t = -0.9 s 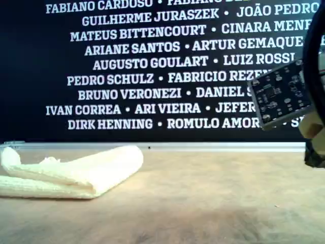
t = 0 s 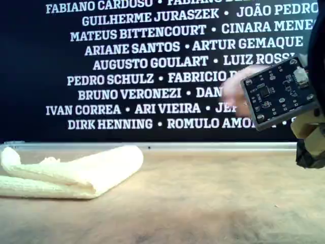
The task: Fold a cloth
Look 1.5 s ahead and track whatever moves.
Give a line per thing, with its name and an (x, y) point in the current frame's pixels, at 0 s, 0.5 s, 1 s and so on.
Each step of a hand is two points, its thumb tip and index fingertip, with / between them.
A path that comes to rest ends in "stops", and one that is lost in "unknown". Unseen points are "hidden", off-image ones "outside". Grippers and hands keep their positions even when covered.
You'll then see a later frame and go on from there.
human hand: (229, 104)/(223, 100) (208, 91)/(197, 82) (191, 81)/(175, 68) outside

